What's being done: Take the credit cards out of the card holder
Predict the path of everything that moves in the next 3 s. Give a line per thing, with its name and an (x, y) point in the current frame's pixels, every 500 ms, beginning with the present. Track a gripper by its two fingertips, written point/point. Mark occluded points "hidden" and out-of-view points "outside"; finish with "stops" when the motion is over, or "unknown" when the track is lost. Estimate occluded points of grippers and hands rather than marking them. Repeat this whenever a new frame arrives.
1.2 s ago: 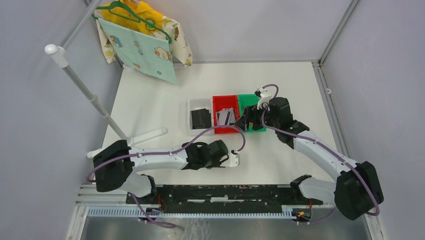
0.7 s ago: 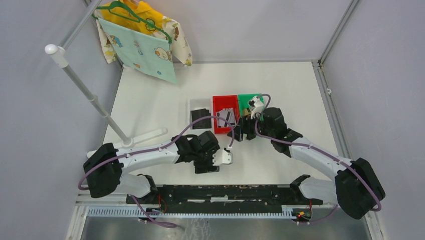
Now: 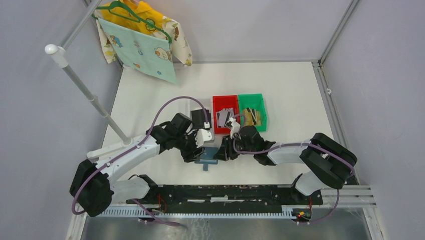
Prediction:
robot's left gripper: (197, 150)/(199, 160) (174, 119)/(185, 131) (157, 112)/(172, 117) (157, 115)/(173, 118) (150, 114)/(166, 115) stops
robot's right gripper: (214, 157)/(218, 155) (218, 150)/(229, 143) (271, 109)/(291, 112) (306, 129)/(324, 140) (298, 114)/(318, 121) (291, 115)/(311, 118) (291, 115)/(311, 118)

